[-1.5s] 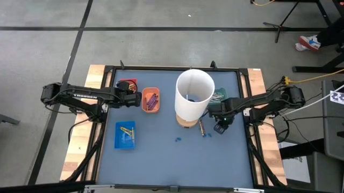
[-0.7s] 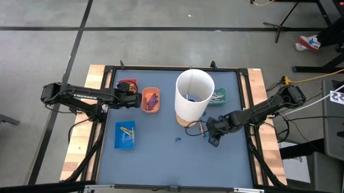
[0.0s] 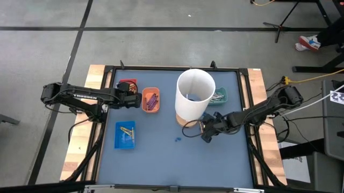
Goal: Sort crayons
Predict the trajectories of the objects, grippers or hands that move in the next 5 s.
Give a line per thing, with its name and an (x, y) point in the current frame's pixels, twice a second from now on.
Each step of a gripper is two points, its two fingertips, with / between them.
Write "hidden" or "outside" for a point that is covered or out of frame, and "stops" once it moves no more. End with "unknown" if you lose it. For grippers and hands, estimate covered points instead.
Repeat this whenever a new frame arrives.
yellow crayon: (202, 129) (202, 131) (201, 133) (200, 134) (198, 135) (197, 135) (197, 135) hidden hidden hidden hidden
dark purple crayon: (203, 126) (203, 127) (203, 128) (203, 128) (203, 128) hidden (191, 129) (181, 135) (180, 135) stops
white table lamp: (195, 96) (195, 96) (195, 96) (195, 96) (195, 96) (195, 96) (193, 95) (186, 91) stops
robot's left gripper: (127, 91)/(131, 92) (127, 91)/(131, 92) (127, 91)/(131, 92) (127, 91)/(131, 92) (137, 93)/(140, 95) (150, 105)/(152, 107) (156, 117)/(157, 121) (160, 122)/(161, 127) (168, 131)/(168, 135) (174, 135)/(174, 139) (175, 132)/(175, 136)
robot's right gripper: (202, 129)/(204, 126) (201, 130)/(203, 127) (205, 130)/(207, 127) (205, 130)/(206, 128) (205, 129)/(206, 129) (204, 132)/(204, 132) (195, 136)/(196, 136) (181, 137)/(181, 136) stops

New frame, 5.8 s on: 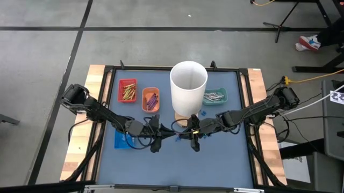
yellow crayon: hidden hidden hidden (197, 135) (197, 135) (197, 135) (197, 135) (197, 135) (196, 135) (194, 136) (190, 139)
dark purple crayon: (177, 135) (175, 130) (174, 126) (169, 118) (156, 101) hidden hidden hidden hidden hidden hidden
white table lamp: (188, 92) (190, 94) (192, 96) stops
robot's left gripper: (175, 133)/(175, 133) (175, 133)/(175, 133) (174, 131)/(174, 132) (169, 118)/(169, 118) (155, 98)/(155, 98) (150, 95)/(150, 95) (149, 93)/(151, 96) (149, 93)/(151, 96) (149, 93)/(152, 96) (149, 93)/(152, 96) (157, 104)/(159, 108)
robot's right gripper: (179, 136)/(179, 136) (181, 141)/(181, 139) (190, 143)/(190, 138) (198, 144)/(199, 139) (198, 143)/(200, 139) (196, 143)/(199, 139) (196, 136)/(200, 133) (195, 136)/(199, 133) (195, 136)/(199, 134) (196, 135)/(196, 135) (194, 139)/(194, 138)

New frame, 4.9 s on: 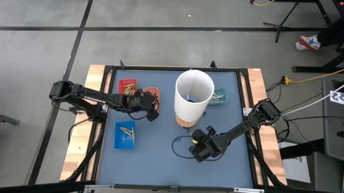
yellow crayon: (192, 138) (184, 142) (177, 146) (171, 149) (164, 151) (162, 152) stops
robot's left gripper: (155, 100)/(157, 103) (160, 126)/(160, 130) (158, 143)/(157, 148) (156, 149)/(155, 154) (159, 152)/(157, 157) (160, 150)/(158, 155) (159, 151)/(159, 153) stops
robot's right gripper: (195, 138)/(196, 137) (187, 142)/(187, 142) (176, 147)/(176, 146) (167, 152)/(167, 152) (163, 152)/(163, 151) (162, 150)/(162, 149) (162, 150)/(162, 149) (162, 150)/(162, 149) (162, 154)/(163, 149) (179, 152)/(179, 151) (195, 146)/(195, 146)

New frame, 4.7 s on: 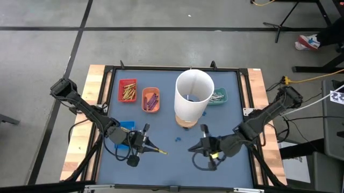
yellow crayon: (160, 151) (161, 150) (161, 145) (154, 132) (142, 125) (132, 120) (127, 120) (124, 121) (127, 125) (130, 128) (130, 128)
robot's left gripper: (159, 150)/(159, 151) (159, 150)/(159, 150) (160, 147)/(160, 147) (152, 130)/(152, 131) (137, 120)/(137, 121) (136, 120)/(136, 120) (133, 120)/(133, 120) (124, 120)/(124, 121) (123, 124)/(124, 125) (133, 118)/(134, 120) (139, 109)/(139, 109)
robot's right gripper: (188, 151)/(188, 150) (199, 142)/(199, 142) (208, 130)/(208, 130) (213, 123)/(213, 123) (218, 115)/(218, 115) (214, 107)/(214, 107) (213, 109)/(213, 109) (213, 109)/(213, 109) (213, 109)/(213, 109) (213, 108)/(213, 108) (216, 106)/(216, 106)

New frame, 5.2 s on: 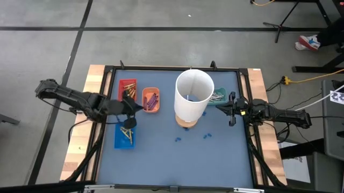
robot's left gripper: (144, 108)/(144, 108) (149, 100)/(149, 100) (141, 101)/(141, 101) (137, 104)/(137, 104) stops

